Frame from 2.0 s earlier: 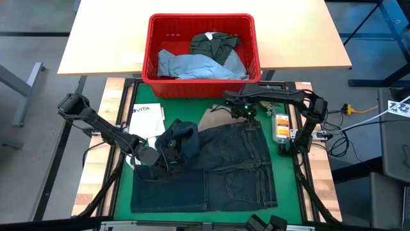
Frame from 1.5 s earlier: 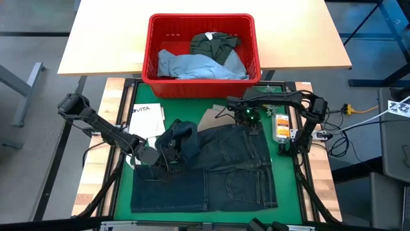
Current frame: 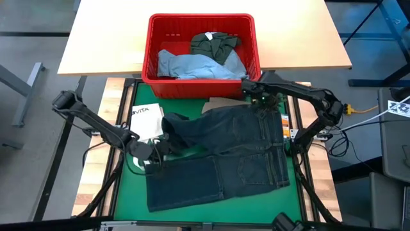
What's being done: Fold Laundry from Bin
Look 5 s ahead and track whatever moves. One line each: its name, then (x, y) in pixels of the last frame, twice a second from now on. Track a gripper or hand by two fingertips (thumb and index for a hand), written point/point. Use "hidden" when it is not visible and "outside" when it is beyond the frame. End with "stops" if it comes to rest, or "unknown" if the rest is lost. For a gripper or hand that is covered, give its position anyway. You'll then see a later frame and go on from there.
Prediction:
dark blue jeans: (222, 156) (222, 156) (222, 156) (221, 156) (220, 154) (219, 153) (216, 151) (212, 148) stops
left gripper: (176, 153)/(174, 146) (173, 152)/(171, 147) (169, 152)/(169, 148) (164, 147)/(165, 144) (156, 127)/(157, 124) (148, 107)/(149, 104) (135, 93)/(136, 89) (114, 86)/(115, 84) (100, 81)/(100, 79) stops
right gripper: (266, 111)/(269, 110) (266, 111)/(269, 110) (266, 111)/(269, 110) (266, 111)/(269, 110) (266, 111)/(269, 110) (266, 111)/(269, 110) (266, 111)/(269, 110) (266, 111)/(270, 110) (262, 109)/(269, 108) (238, 115)/(245, 110) (232, 112)/(238, 107)

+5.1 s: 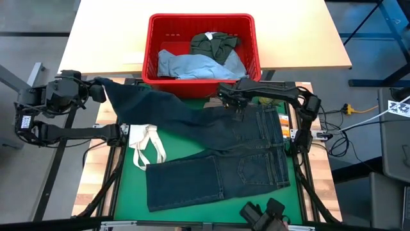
dark blue jeans: (209, 147) (209, 147) (209, 147) (209, 147) (209, 147) (209, 146) (209, 145) (211, 146) (213, 147) (214, 148) (217, 148)
left gripper: (101, 83)/(101, 80) (101, 83)/(101, 80) (101, 83)/(101, 80) (101, 83)/(101, 80) (102, 83)/(102, 81) (102, 83)/(102, 81) (102, 84)/(102, 81) (112, 94)/(112, 92) (117, 103)/(117, 101) (125, 110)/(125, 108) (141, 116)/(141, 113)
right gripper: (231, 112)/(236, 106) (230, 110)/(235, 105) (230, 111)/(235, 106) (229, 110)/(233, 106) (225, 110)/(227, 107) (226, 107)/(228, 105) (229, 104)/(231, 101) (229, 104)/(232, 101) (221, 115)/(223, 108) (199, 135)/(198, 124) (179, 142)/(177, 131)
operator's hand: outside outside outside (272, 226)/(283, 216) (268, 226)/(279, 217) (269, 225)/(281, 216) (274, 227)/(286, 219) (277, 228)/(290, 221) outside outside outside

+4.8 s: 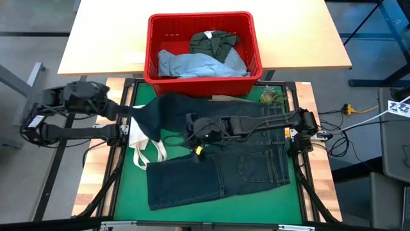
left gripper: (133, 113)/(133, 110) (153, 119)/(154, 117) (174, 120)/(174, 117) (176, 123)/(177, 118) (179, 127)/(181, 119) (180, 130)/(182, 119) (168, 129)/(170, 117) (170, 130)/(171, 119) (174, 129)/(175, 123) (169, 122)/(169, 120) (152, 108)/(152, 105)
right gripper: (183, 142)/(181, 131) (174, 142)/(172, 131) (179, 135)/(177, 123) (180, 133)/(178, 122) (181, 131)/(179, 121) (182, 129)/(180, 120) (182, 126)/(182, 123) (183, 126)/(182, 123) (183, 126)/(182, 123) (177, 120)/(177, 118) (164, 107)/(165, 104)

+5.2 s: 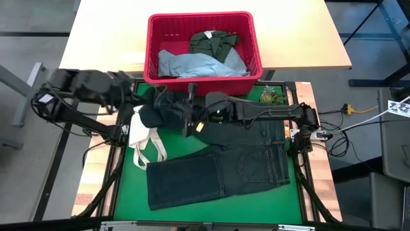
left gripper: (145, 102)/(145, 99) (135, 99)/(136, 96) (127, 98)/(128, 96) (134, 108)/(135, 105) (151, 120)/(153, 117) (173, 124)/(174, 122) (191, 127)/(192, 124) (197, 128)/(198, 125) (204, 129)/(204, 126) (207, 130)/(207, 123) (199, 124)/(199, 114)
right gripper: (159, 101)/(160, 99) (153, 97)/(153, 94) (149, 96)/(149, 93) (151, 91)/(151, 89) (158, 90)/(159, 87) (170, 95)/(170, 93) (183, 101)/(183, 98) (192, 102)/(191, 99) (201, 103)/(199, 100) (209, 104)/(207, 99) (211, 107)/(209, 99)
operator's hand: outside outside outside outside (203, 214)/(210, 196) (217, 213)/(228, 199) (232, 216)/(243, 200) (240, 214)/(251, 198) (247, 212)/(259, 197) (258, 214)/(269, 200) outside

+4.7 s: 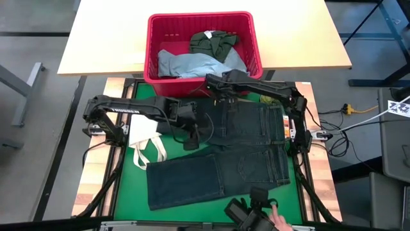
left gripper: (206, 130)/(206, 119) (194, 121)/(194, 110) (190, 130)/(192, 120) (185, 137)/(188, 128) (182, 142)/(185, 134) (180, 142)/(183, 136) (179, 141)/(181, 138) (177, 142)/(179, 140) (178, 146)/(179, 144) (178, 147)/(180, 144) (176, 144)/(179, 138)
right gripper: (212, 105)/(209, 98) (211, 108)/(209, 99) (204, 123)/(203, 112) (211, 126)/(209, 115) (217, 127)/(216, 118) (223, 128)/(222, 120) (223, 127)/(222, 122) (224, 127)/(223, 124) (224, 128)/(223, 125) (225, 132)/(224, 128) (226, 133)/(225, 128)

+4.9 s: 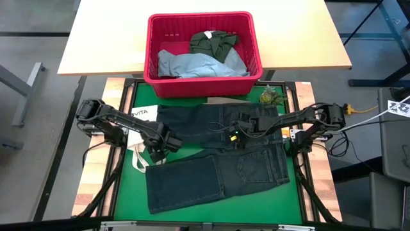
left gripper: (177, 148)/(180, 141) (171, 132)/(173, 123) (170, 115)/(171, 105) (172, 114)/(173, 103) (168, 117)/(170, 107) (167, 119)/(170, 108) (168, 119)/(170, 110) (168, 117)/(170, 112) (170, 115)/(171, 113) (171, 113)/(172, 110) (171, 109)/(172, 107)
right gripper: (227, 133)/(225, 129) (224, 133)/(223, 126) (221, 136)/(218, 127) (215, 145)/(213, 135) (216, 144)/(214, 135) (213, 148)/(211, 139) (211, 151)/(209, 144) (213, 150)/(211, 146) (215, 150)/(213, 148) stops

